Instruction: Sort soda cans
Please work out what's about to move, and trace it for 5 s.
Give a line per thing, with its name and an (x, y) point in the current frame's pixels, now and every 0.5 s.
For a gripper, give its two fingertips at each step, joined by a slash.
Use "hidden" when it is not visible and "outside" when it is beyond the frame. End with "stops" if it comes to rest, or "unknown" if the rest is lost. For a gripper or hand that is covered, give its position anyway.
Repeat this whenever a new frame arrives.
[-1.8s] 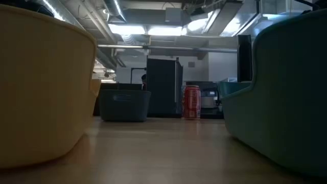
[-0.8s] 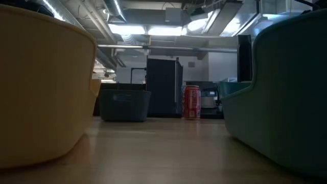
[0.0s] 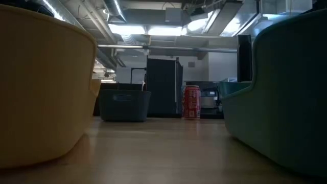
robot's left gripper: (79, 45)/(79, 45) (82, 26)/(82, 26) (86, 29)/(86, 29) (88, 36)/(88, 36) (88, 39)/(88, 39) stops
robot's right gripper: (254, 55)/(254, 56) (252, 54)/(252, 55) (252, 46)/(252, 46) (240, 22)/(240, 23) (214, 26)/(214, 26) (194, 49)/(197, 50) (191, 55)/(198, 58) (184, 61)/(194, 65) (183, 68)/(193, 71) (182, 84)/(194, 87) (185, 88)/(197, 90)

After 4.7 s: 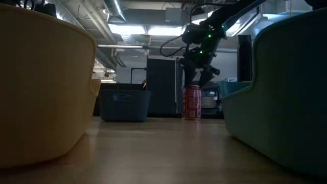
red Coca-Cola can: (192, 103) (193, 103) (194, 103) (179, 90) (161, 74) (141, 61) (129, 65) (128, 85) (128, 93) (129, 98) (132, 98)
robot's left gripper: (88, 42)/(88, 42) (88, 42)/(88, 42) (89, 47)/(89, 47) (89, 47)/(89, 47) (89, 47)/(89, 47) (89, 47)/(89, 47) (89, 48)/(89, 48) (89, 49)/(89, 49) stops
robot's right gripper: (186, 88)/(198, 90) (185, 91)/(197, 93) (186, 96)/(198, 97) (187, 94)/(196, 95) (163, 65)/(172, 69) (137, 46)/(145, 53) (124, 51)/(133, 59) (123, 79)/(132, 84) (123, 88)/(133, 92) (121, 90)/(133, 95) (123, 84)/(133, 89)

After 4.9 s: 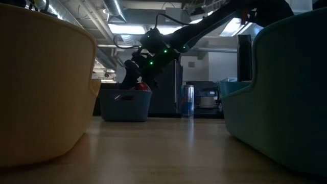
robot's left gripper: (89, 51)/(89, 51) (89, 51)/(89, 51) (89, 51)/(89, 51) (89, 47)/(89, 47) (91, 30)/(93, 22) (114, 27)/(121, 21) (129, 41)/(135, 36) (133, 55)/(139, 52) (136, 68)/(143, 65) (128, 99)/(133, 100) (127, 107)/(133, 108)
robot's right gripper: (121, 88)/(132, 93) (137, 68)/(145, 72) (139, 80)/(146, 83) (141, 83)/(147, 86) (147, 66)/(153, 70) (147, 66)/(152, 70) (152, 62)/(156, 66) (167, 54)/(170, 58) (174, 56)/(177, 63) stops

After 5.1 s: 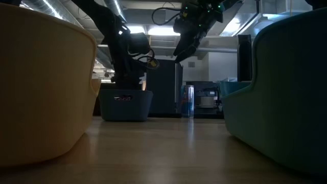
red Coca-Cola can: (128, 101) (128, 101) (128, 101) (128, 101) (128, 100) (129, 96) (130, 84) (131, 73) (132, 44) (133, 36) (132, 35)
robot's left gripper: (128, 106)/(133, 107) (128, 106)/(134, 107) (128, 106)/(134, 107) (130, 103)/(137, 104) (129, 100)/(138, 101) (122, 111)/(134, 112) (123, 118)/(132, 119) (129, 80)/(135, 78) (136, 52)/(141, 45) (139, 46)/(144, 38) (138, 46)/(143, 38)
robot's right gripper: (174, 55)/(176, 62) (174, 55)/(176, 62) (174, 55)/(176, 63) (174, 55)/(176, 63) (174, 55)/(176, 63) (174, 55)/(176, 62) (174, 55)/(176, 62) (173, 54)/(176, 62) (158, 39)/(156, 54) (143, 41)/(146, 56) (155, 42)/(158, 56)

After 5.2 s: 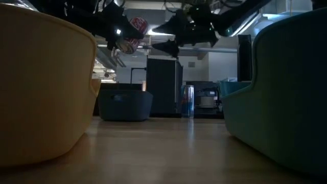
red Coca-Cola can: (132, 35) (132, 33) (135, 25) (138, 27) (138, 28) (137, 29) (136, 30) (136, 32) (138, 44) (140, 65) (136, 86)
robot's left gripper: (138, 47)/(142, 39) (139, 45)/(143, 36) (143, 36)/(146, 25) (146, 39)/(149, 27) (145, 39)/(148, 29) (140, 44)/(144, 34) (139, 43)/(142, 33) (139, 42)/(142, 33) (134, 50)/(139, 38) (113, 48)/(116, 37) (113, 47)/(116, 35)
robot's right gripper: (151, 29)/(151, 44) (140, 14)/(143, 31) (139, 7)/(142, 25) (134, 8)/(136, 25) (135, 8)/(137, 23) (136, 11)/(137, 25) (137, 11)/(138, 25) (135, 11)/(137, 25) (134, 19)/(138, 32) (131, 51)/(138, 58) (126, 67)/(135, 71)

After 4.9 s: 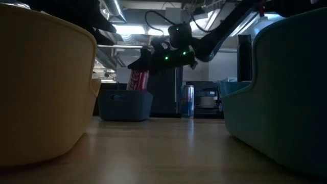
red Coca-Cola can: (138, 83) (130, 94) (127, 99) stops
robot's right gripper: (129, 66)/(137, 70) (119, 78)/(128, 81) (118, 85)/(128, 88) (118, 69)/(129, 75) (160, 50)/(168, 54) (218, 66)/(219, 65) (229, 72)/(225, 71) (234, 84)/(230, 83) (236, 94)/(231, 93) (239, 101)/(234, 100) (238, 101)/(234, 100)

